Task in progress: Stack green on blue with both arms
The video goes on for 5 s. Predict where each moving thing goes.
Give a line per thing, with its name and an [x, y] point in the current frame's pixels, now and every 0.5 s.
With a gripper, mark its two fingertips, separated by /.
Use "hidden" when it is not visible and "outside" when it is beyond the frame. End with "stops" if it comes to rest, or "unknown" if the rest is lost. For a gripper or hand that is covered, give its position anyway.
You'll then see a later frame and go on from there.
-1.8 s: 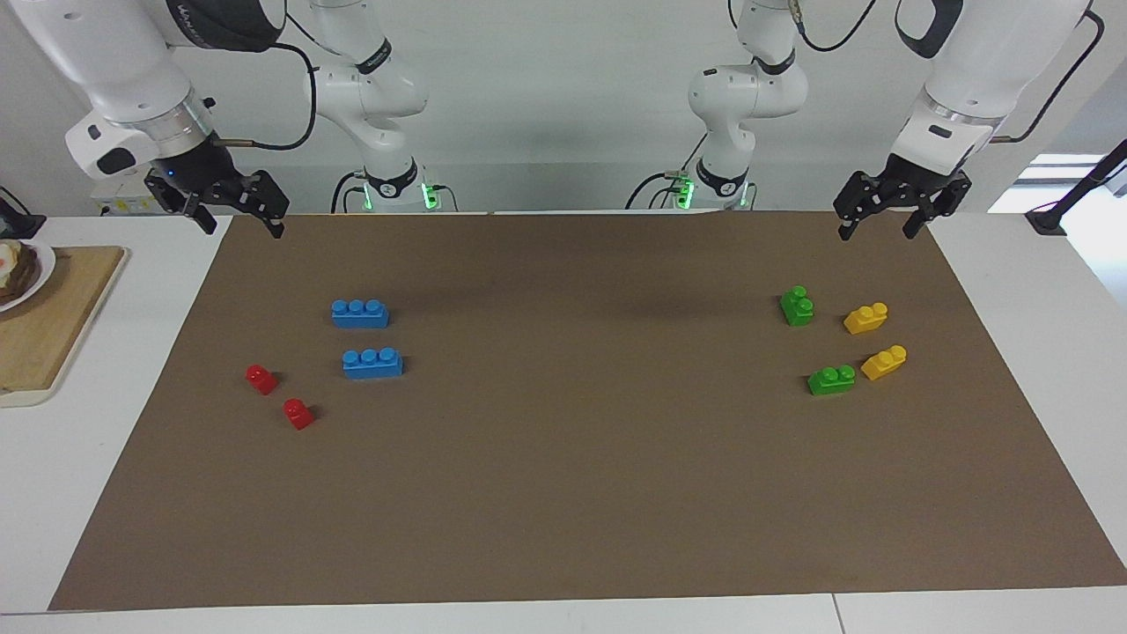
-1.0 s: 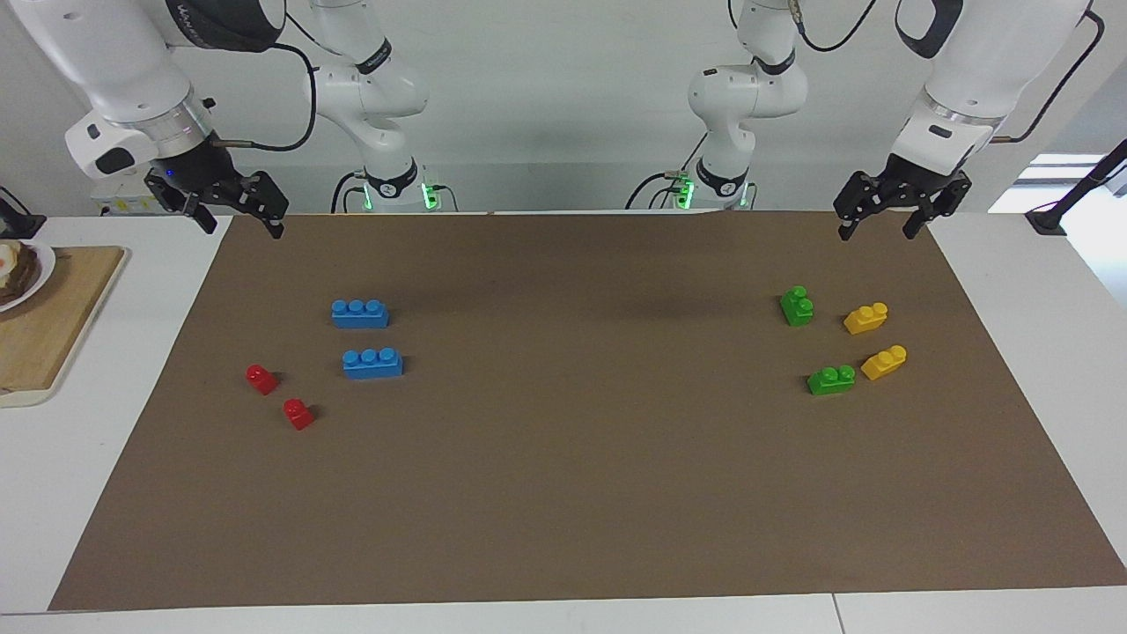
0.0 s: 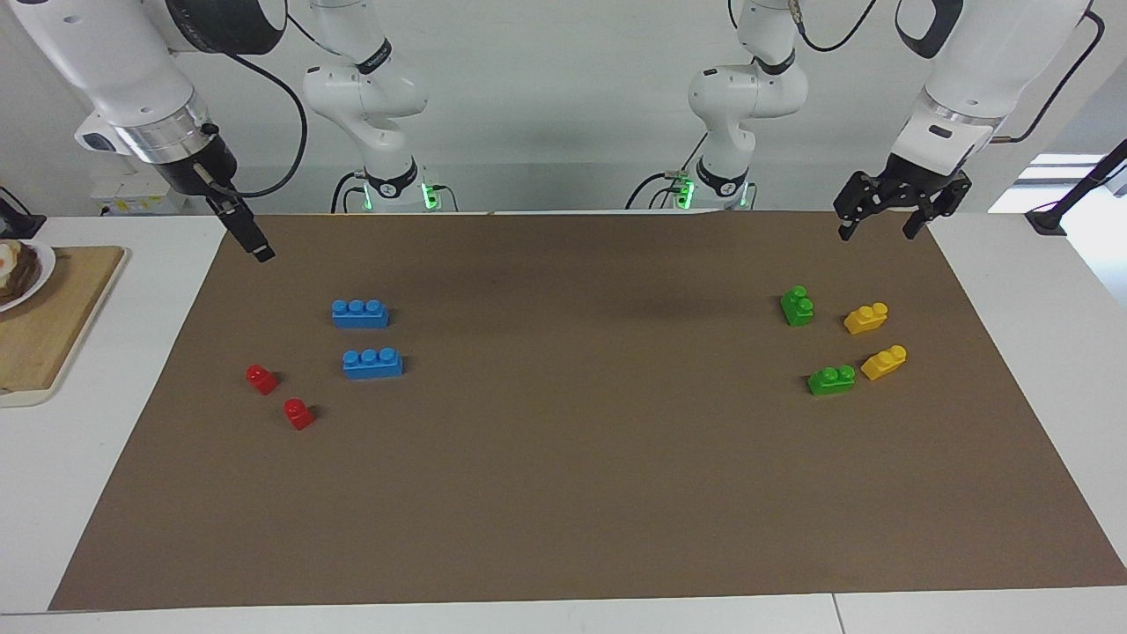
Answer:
robot's left gripper: [848, 235]/[908, 233] [848, 235]/[908, 233] [848, 235]/[908, 233] [848, 235]/[908, 233] [847, 235]/[906, 233] [839, 236]/[898, 234] [816, 258]/[868, 254] [813, 272]/[861, 269] [806, 291]/[851, 285] [791, 310]/[833, 304] [778, 310]/[819, 304]
robot's right gripper: [253, 218]/[268, 259] [279, 232]/[276, 278] [299, 265]/[294, 314] [316, 294]/[310, 342] [326, 306]/[320, 352] [332, 317]/[325, 362] [343, 328]/[335, 372] [350, 334]/[343, 377] [355, 343]/[348, 386] [358, 353]/[352, 392] [363, 364]/[359, 386]

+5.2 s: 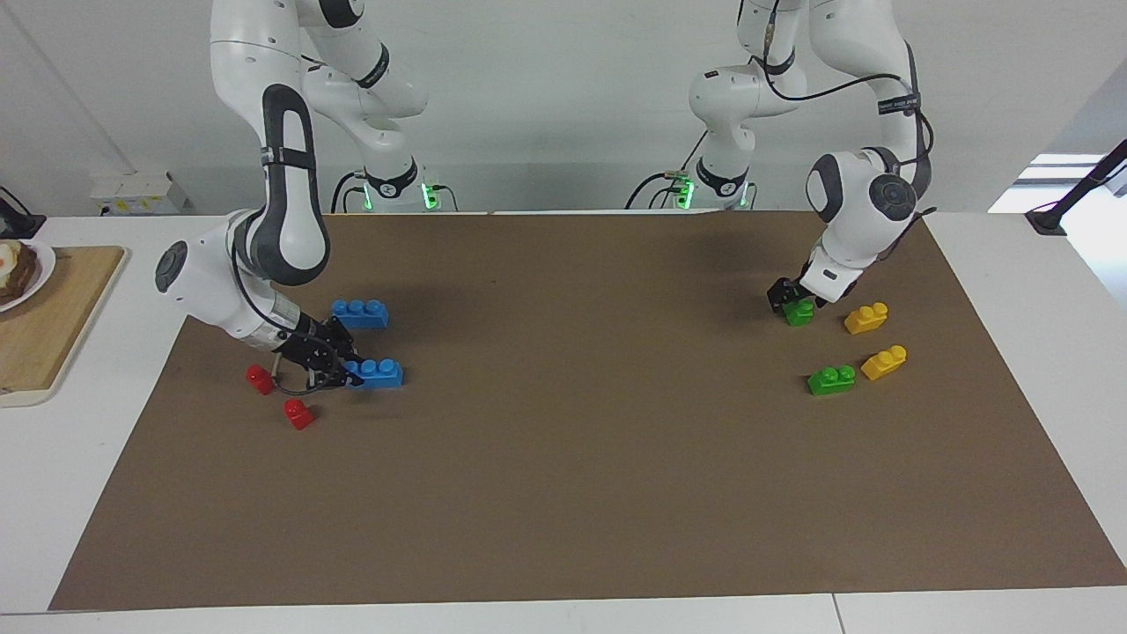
blue three-stud brick: [373, 373] [392, 373] [493, 354] [567, 338] [586, 341] [590, 350] [594, 350] [596, 348] [593, 353] stops
green two-stud brick: [796, 306] [797, 308] [816, 308] [811, 308] [772, 306] [721, 306] [678, 310] [683, 316] [678, 322] [655, 327] [615, 334]
robot's left gripper: [777, 311]/[815, 306] [788, 311]/[803, 309] [818, 306]/[833, 302] [806, 315]/[820, 308] [771, 317]/[781, 306] [724, 322]/[726, 307] [683, 323]/[680, 307] [688, 329]/[683, 314] [686, 333]/[681, 318] [652, 342]/[646, 327] [619, 345]/[613, 330]
robot's right gripper: [363, 367]/[360, 383] [387, 368]/[385, 384] [486, 348]/[487, 364] [566, 327]/[567, 342] [575, 332]/[575, 348] [582, 343]/[582, 358] [584, 342]/[585, 356] [587, 340]/[588, 354] [582, 346]/[583, 359] stops

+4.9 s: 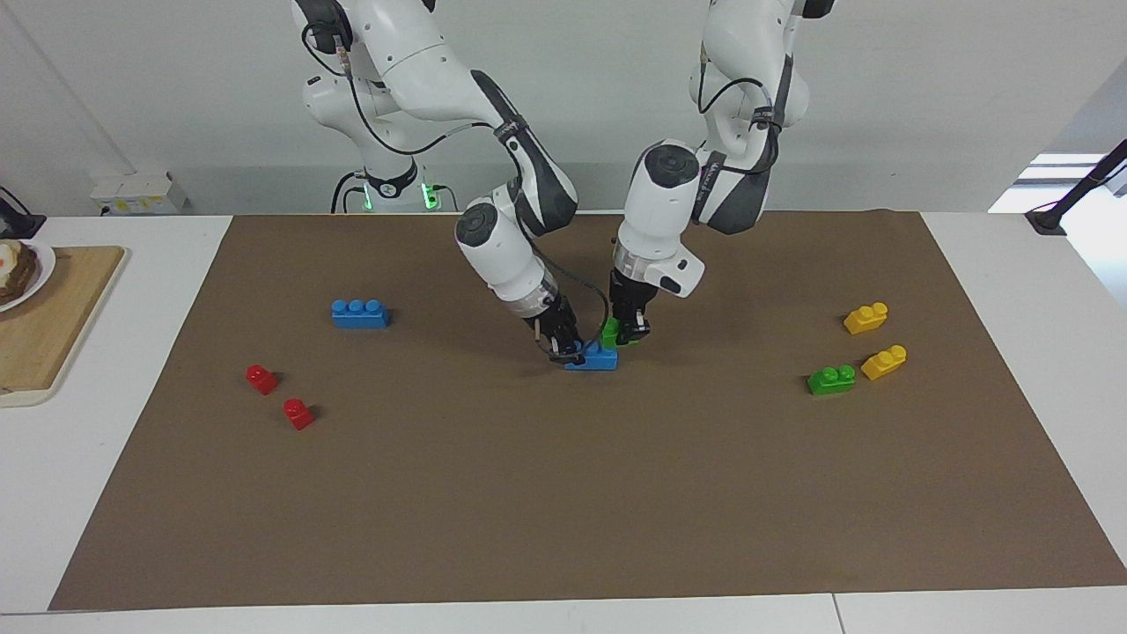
robot's left gripper: [624, 344]/[618, 329] [608, 350]/[603, 336] [603, 352]/[599, 337] [602, 354]/[600, 340] [604, 358]/[602, 335] [653, 345]/[645, 303] [764, 292]/[766, 250] [840, 280]/[858, 246] [870, 273]/[906, 252] [860, 260]/[905, 246] [854, 273]/[903, 262]
robot's right gripper: [581, 349]/[581, 363] [581, 349]/[581, 363] [581, 349]/[581, 363] [581, 349]/[581, 363] [581, 349]/[581, 363] [578, 337]/[577, 373] [568, 341]/[564, 381] [524, 334]/[515, 378] [457, 323]/[461, 363] [393, 312]/[422, 337] [315, 289]/[367, 295]

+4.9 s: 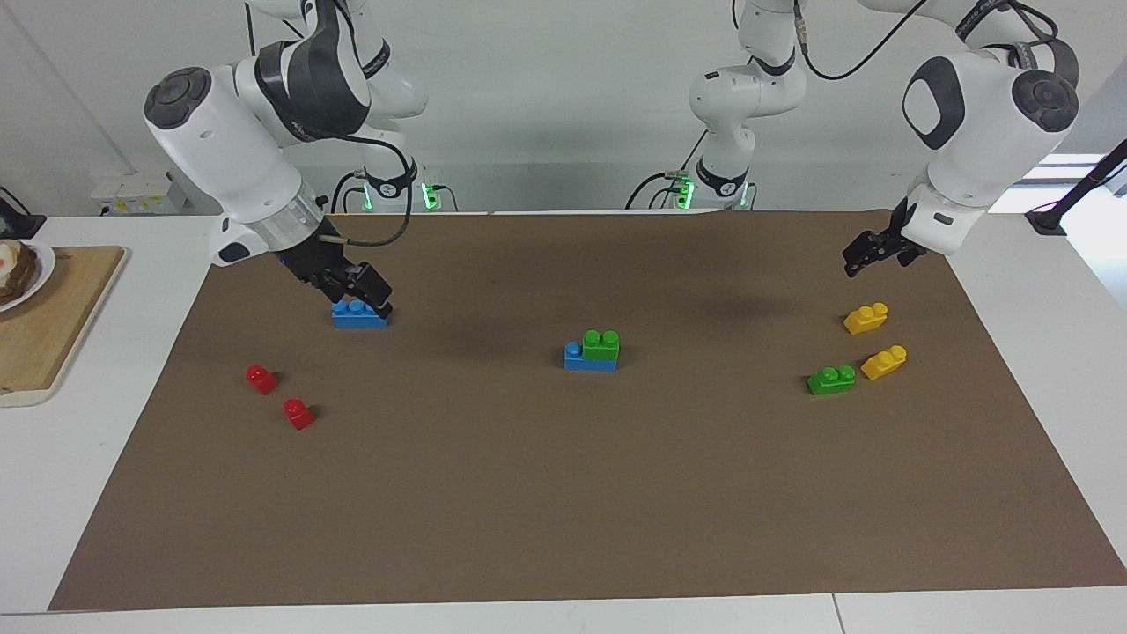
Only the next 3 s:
robot's left gripper: [854, 273]/[902, 262] [843, 275]/[895, 267] [847, 258]/[904, 254] [847, 249]/[904, 245] [853, 243]/[910, 239] [859, 254]/[917, 251] [860, 254]/[917, 251]
robot's right gripper: [326, 292]/[375, 301] [273, 268]/[334, 268] [253, 267]/[315, 270] stops

